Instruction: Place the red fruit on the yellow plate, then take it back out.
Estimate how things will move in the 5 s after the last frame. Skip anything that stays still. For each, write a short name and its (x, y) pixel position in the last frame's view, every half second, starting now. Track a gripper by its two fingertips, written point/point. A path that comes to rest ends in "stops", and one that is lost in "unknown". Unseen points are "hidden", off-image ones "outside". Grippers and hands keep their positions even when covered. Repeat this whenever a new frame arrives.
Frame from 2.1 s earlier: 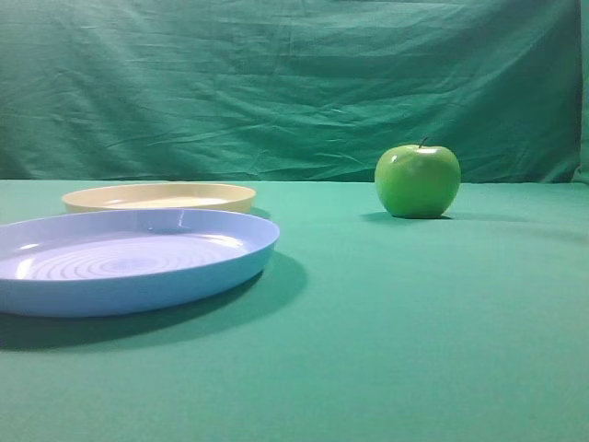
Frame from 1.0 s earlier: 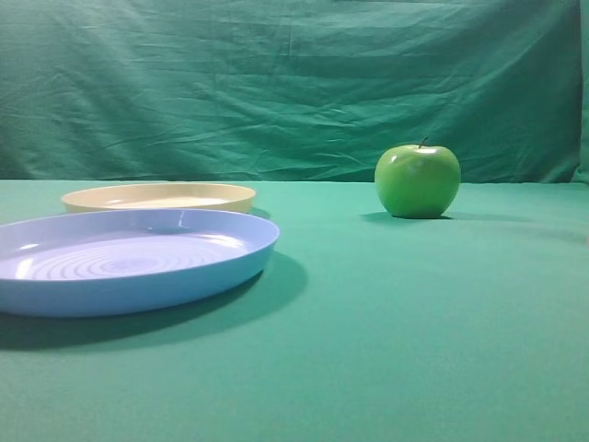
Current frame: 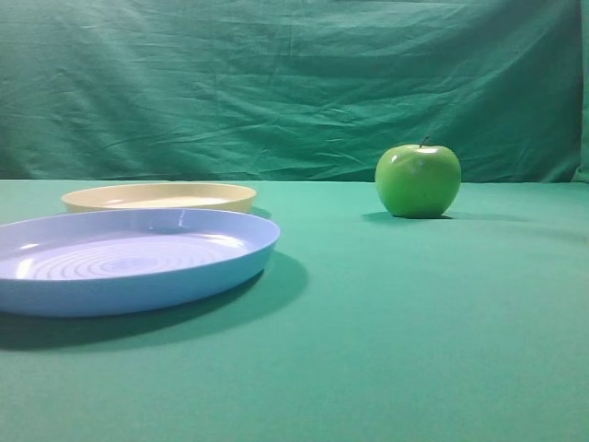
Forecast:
red fruit: hidden hidden hidden hidden hidden hidden hidden (376, 22) (234, 107) (177, 173) (170, 186)
black robot gripper: outside outside outside outside outside outside outside outside (215, 111)/(252, 100) (149, 180)/(203, 169) (132, 193)/(206, 183)

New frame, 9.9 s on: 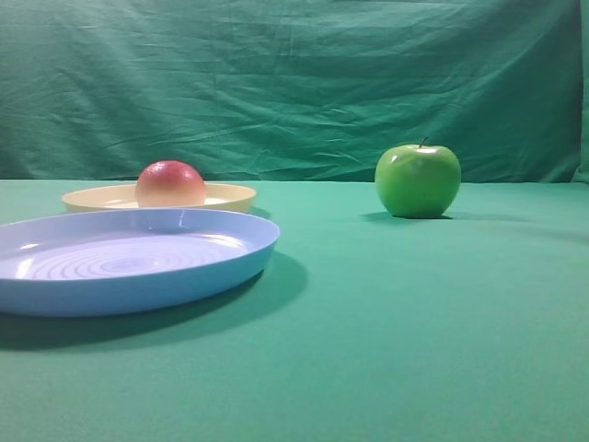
red fruit: (170, 186) (170, 186) (170, 186) (170, 186) (170, 186) (170, 186) (170, 186) (170, 186) (176, 186) (173, 139) (229, 42)
black robot gripper: outside outside outside outside outside (302, 56)/(311, 51) (238, 101)/(273, 97) (172, 148)/(233, 146) (151, 186)/(213, 180) (154, 153)/(203, 144) outside

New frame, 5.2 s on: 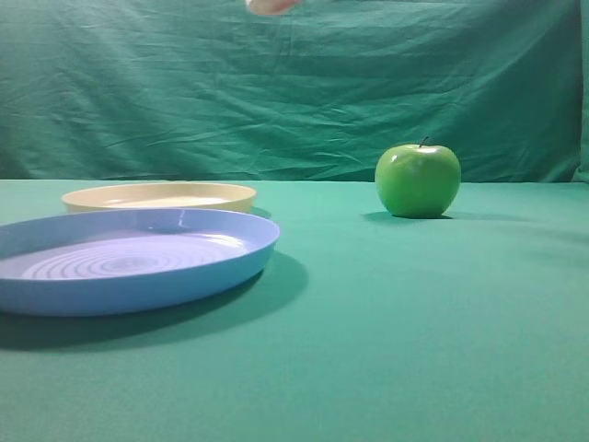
red fruit: (273, 1) hidden (580, 39) hidden hidden hidden hidden hidden hidden hidden hidden

